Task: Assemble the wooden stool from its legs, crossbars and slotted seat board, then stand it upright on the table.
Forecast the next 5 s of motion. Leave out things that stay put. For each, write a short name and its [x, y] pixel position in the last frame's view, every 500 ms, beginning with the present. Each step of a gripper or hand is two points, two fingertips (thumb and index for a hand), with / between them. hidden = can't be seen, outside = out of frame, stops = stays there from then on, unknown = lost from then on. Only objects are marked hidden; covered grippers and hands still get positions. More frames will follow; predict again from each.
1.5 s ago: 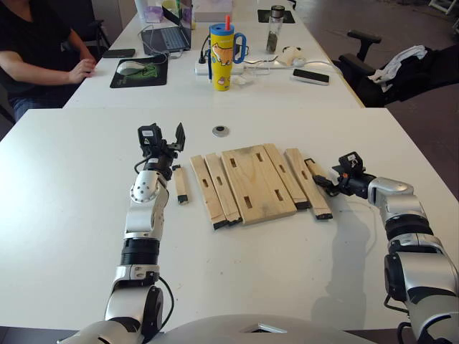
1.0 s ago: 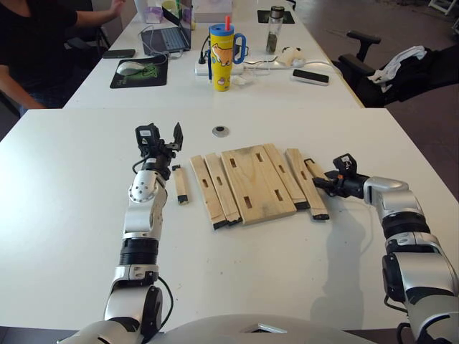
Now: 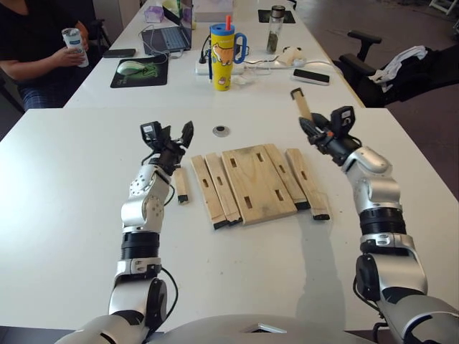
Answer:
short wooden crossbar: [305, 110] [282, 121] [260, 132] [246, 139] [236, 144] [214, 149] [203, 151] [199, 162] [195, 173] [180, 159] [163, 148]
short wooden crossbar: [180, 184] [180, 184] [180, 184] [180, 184] [180, 184] [180, 184] [177, 185] [170, 186] [162, 188] [160, 188] [158, 188]
slotted wooden leg: [208, 191] [208, 191] [208, 191] [208, 191] [208, 191] [208, 191] [203, 192] [191, 193] [179, 195] [176, 195] [172, 195]
slotted wooden leg: [223, 188] [223, 188] [223, 188] [223, 188] [223, 188] [223, 188] [218, 189] [205, 189] [192, 189] [189, 189] [186, 188]
slotted wooden seat board: [257, 184] [257, 184] [257, 184] [257, 184] [258, 184] [259, 184] [258, 184] [257, 185] [255, 185] [255, 185] [246, 186]
slotted wooden leg: [285, 176] [285, 176] [285, 176] [285, 176] [286, 176] [287, 176] [286, 176] [285, 176] [283, 176] [283, 176] [275, 178]
slotted wooden leg: [307, 183] [307, 183] [307, 183] [307, 183] [308, 183] [308, 183] [308, 183] [305, 183] [303, 183] [302, 183] [293, 186]
white tumbler: [75, 48] [49, 30] [22, 12] hidden hidden [33, 23] [69, 47] [98, 33] [126, 19] [132, 14] [132, 13]
left gripper: [169, 126]/[191, 120] [195, 121]/[211, 117] [221, 117]/[231, 114] [236, 115]/[242, 114] [221, 120]/[226, 122] [192, 126]/[199, 128] [183, 129]/[190, 132] [189, 139]/[195, 141] [195, 150]/[201, 151] [179, 134]/[184, 137] [158, 121]/[163, 125]
right gripper: [300, 118]/[313, 113] [278, 129]/[290, 123] [256, 140]/[267, 133] [243, 147]/[254, 138] [248, 154]/[258, 145] [260, 162]/[270, 153] [269, 159]/[279, 152] [269, 161]/[280, 155] [269, 164]/[280, 158] [287, 169]/[299, 163] [296, 177]/[309, 171]
hand on the left: [74, 49]/[82, 52] outside outside outside outside [28, 24]/[30, 23] [52, 60]/[58, 67] [43, 84]/[45, 90] [34, 107]/[31, 113] stops
hand on the right: [81, 46]/[86, 51] [79, 54]/[84, 60] [76, 61]/[82, 69] [74, 66]/[80, 74] [75, 66]/[80, 74] [76, 65]/[81, 73] [83, 56]/[88, 62] [102, 37]/[106, 38] [122, 18]/[124, 15] [101, 37]/[105, 38] [76, 60]/[82, 68]

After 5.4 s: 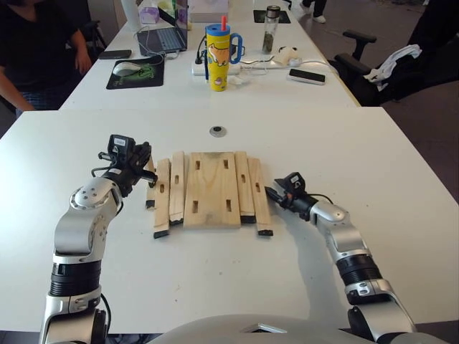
short wooden crossbar: [149, 165] [138, 125] [161, 167] [159, 166] [162, 165] [165, 166] [166, 165] stops
slotted wooden leg: [162, 197] [156, 195] stops
dark green smartphone: [116, 54] [119, 53] [119, 53] [119, 53] [119, 53] [119, 53] [119, 53] [119, 53] [119, 53] [120, 53] [98, 35]
left gripper: [146, 142]/[151, 145] [120, 94]/[128, 98] [140, 145]/[147, 147] [138, 145]/[145, 147] [144, 141]/[151, 143] [155, 144]/[161, 147] [154, 137]/[166, 139] [154, 111]/[166, 112] [153, 72]/[159, 73] [154, 94]/[159, 95] [149, 87]/[155, 87]
right gripper: [265, 187]/[275, 179] [265, 183]/[278, 176] [278, 169]/[291, 164] [276, 170]/[289, 165] [274, 171]/[287, 165] [270, 172]/[282, 167] [267, 173]/[279, 167] [265, 173]/[277, 168] [262, 174]/[274, 168] [260, 175]/[272, 168] [258, 174]/[270, 168]
hand on the left: [33, 110]/[30, 116] outside outside [46, 108]/[43, 114] outside [17, 122]/[6, 135] [20, 119]/[11, 130] [52, 87]/[50, 94] [107, 46]/[115, 47] [116, 50]/[126, 49] [94, 31]/[104, 34]
hand on the right: [77, 66]/[82, 75] [81, 67]/[87, 74] [80, 67]/[86, 75] [79, 66]/[85, 75] [80, 67]/[86, 75] [76, 69]/[82, 77] [79, 67]/[85, 75] [82, 66]/[88, 73] [85, 66]/[91, 72] [91, 62]/[97, 67] [86, 42]/[92, 43]

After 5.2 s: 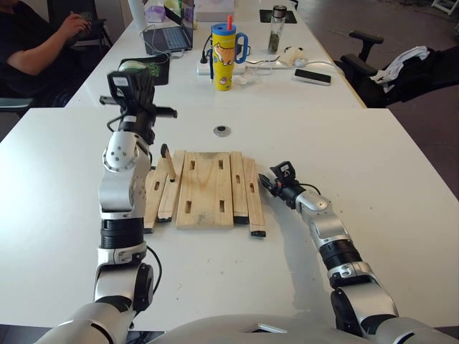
short wooden crossbar: [169, 163] [167, 163] [166, 163] [166, 163] [167, 163] [172, 147] [183, 107] [211, 93] [232, 100] [235, 108] [236, 116]
slotted wooden leg: [172, 186] [171, 187] [170, 187] [171, 187] [171, 187] [180, 172] [201, 135] [238, 127] [261, 137] [263, 147] [265, 153]
dark green smartphone: [83, 23] [42, 16] [1, 9] [5, 8] [9, 7] [11, 7] hidden hidden [14, 2] [18, 1] [19, 1]
left gripper: [144, 69]/[150, 70] [132, 80]/[143, 80] [120, 90]/[136, 91] [134, 117]/[149, 117] [148, 143]/[163, 143] [160, 141]/[174, 140] [173, 97]/[181, 96] [201, 80]/[209, 79] [223, 85]/[230, 85] [226, 92]/[233, 93] [200, 78]/[210, 78]
right gripper: [258, 173]/[270, 168] [258, 173]/[269, 168] [257, 173]/[269, 168] [257, 174]/[269, 168] [257, 174]/[268, 168] [259, 167]/[271, 162] [266, 148]/[278, 148] [282, 125]/[303, 115] [282, 123]/[301, 108] [280, 115]/[295, 109] [280, 121]/[290, 117]
hand on the left: [80, 18]/[90, 23] [42, 13]/[50, 13] [4, 7]/[10, 3] [6, 7]/[12, 3] [8, 6]/[13, 3] [10, 6]/[16, 5] [14, 8]/[19, 10] [14, 6]/[20, 9] [37, 60]/[43, 66] [27, 66]/[32, 71] [27, 68]/[33, 75]
hand on the right: [81, 30]/[87, 29] [43, 17]/[44, 15] [6, 4]/[1, 1] [10, 4]/[6, 1] [14, 5]/[10, 1] [16, 4]/[11, 1] [14, 3]/[9, 1] [15, 2]/[11, 0] [22, 2]/[17, 0] [25, 2]/[20, 0] [27, 2]/[22, 0]

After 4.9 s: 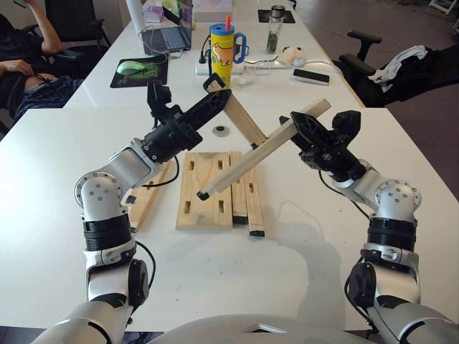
short wooden crossbar: [235, 110] [255, 120] [269, 116] [235, 135] [220, 153] [209, 169] [203, 172] [198, 172] [196, 171] [199, 168] [203, 165]
slotted wooden leg: [264, 149] [284, 151] [298, 142] [270, 155] [255, 163] [247, 171] [241, 172] [235, 171] [232, 169] [235, 165] [237, 161]
slotted wooden seat board: [205, 190] [205, 190] [205, 190] [206, 190] [206, 190] [206, 190] [206, 187] [206, 183] [206, 180] [207, 177] [209, 174]
white tumbler: [135, 12] [135, 12] [135, 12] [135, 12] [135, 12] [135, 12] [137, 15] [139, 19] stops
left gripper: [222, 89]/[231, 90] [176, 107]/[188, 116] [209, 191]/[217, 217] [212, 204]/[214, 231] [214, 204]/[214, 231] [214, 204]/[216, 231] [211, 201]/[215, 226] [207, 196]/[214, 220] [205, 193]/[215, 215] [206, 191]/[217, 212] [207, 189]/[219, 210]
right gripper: [280, 117]/[290, 113] [298, 123]/[307, 120] [311, 117]/[317, 115] [276, 124]/[280, 129] [257, 135]/[258, 145] [244, 147]/[244, 163] [240, 154]/[237, 173] [238, 160]/[231, 182] [238, 151]/[229, 172] [240, 120]/[233, 134] [243, 89]/[236, 96]

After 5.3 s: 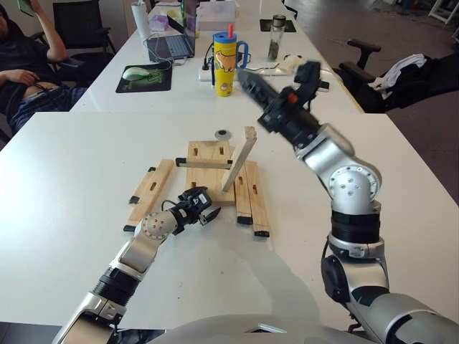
slotted wooden leg: [241, 186] [239, 186] [238, 186] [238, 186] [239, 186] [241, 186] [244, 186] [247, 186] [249, 185] [255, 178] [259, 159]
slotted wooden leg: [256, 198] [254, 198] [255, 195] [260, 184] [260, 184] [261, 184] [262, 185] [263, 185] [264, 185] [266, 185] [268, 185]
right gripper: [244, 70]/[238, 74] [251, 149]/[245, 152] [258, 211]/[255, 215] [263, 203]/[265, 214] [245, 195]/[243, 200] [242, 194]/[236, 198] [248, 198]/[240, 202] [255, 202]/[244, 207] [258, 195]/[245, 199] [261, 183]/[247, 186] [266, 167]/[252, 169]

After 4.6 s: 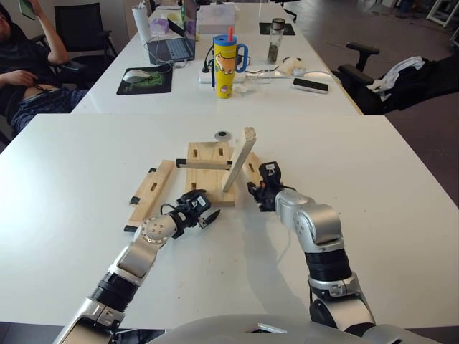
short wooden crossbar: [204, 165] [207, 162] [208, 168] [208, 168] [208, 168] [208, 168] [208, 168] [208, 168] [208, 168] [208, 168] [215, 162]
slotted wooden leg: [238, 160] [241, 158] [245, 161] [245, 161] [245, 161] [245, 161] [245, 161] [245, 161] [245, 161] [245, 161] [252, 153]
slotted wooden leg: [257, 176] [260, 154] [297, 102] [315, 61] [258, 168] [258, 208] [255, 210] [252, 212] [234, 214] [164, 188] [134, 161]
white tumbler: [141, 25] [141, 25] [138, 16] stops
dark green smartphone: [27, 9] [31, 7] [24, 2] [17, 1] [11, 1] [7, 1] [10, 1] [15, 1] [25, 1] [31, 1] [29, 1]
left gripper: [207, 191]/[220, 210] [208, 188]/[224, 206] [210, 196]/[227, 214] [224, 196]/[239, 219] [217, 168]/[224, 189] [217, 155]/[218, 169] [221, 164]/[223, 176] [223, 171]/[225, 181] [208, 175]/[211, 182] [144, 163]/[151, 168] [113, 134]/[118, 140]
right gripper: [262, 181]/[248, 183] [267, 163]/[252, 165] [304, 122]/[286, 119] [321, 79]/[308, 78] [280, 183]/[276, 203] [278, 211]/[277, 232] [274, 212]/[274, 234] [270, 214]/[272, 235] [257, 212]/[264, 226] [229, 190]/[222, 197] [222, 186]/[215, 186]
hand on the left: [32, 75]/[38, 80] [40, 77]/[46, 83] [42, 71]/[48, 76] [42, 68]/[48, 73] [43, 67]/[49, 72] [43, 67]/[49, 72] [42, 68]/[48, 73] [40, 69]/[46, 74] [36, 71]/[42, 76] [35, 71]/[41, 76] [32, 71]/[37, 77]
hand on the right: [34, 7]/[29, 1] [37, 6]/[33, 0] [32, 3]/[27, 0] [25, 2]/[20, 0] [19, 2]/[14, 0] [14, 2]/[9, 0] [17, 2]/[12, 0] [22, 2]/[17, 0] [34, 1]/[29, 0] [39, 1]/[34, 0] [38, 1]/[33, 0]

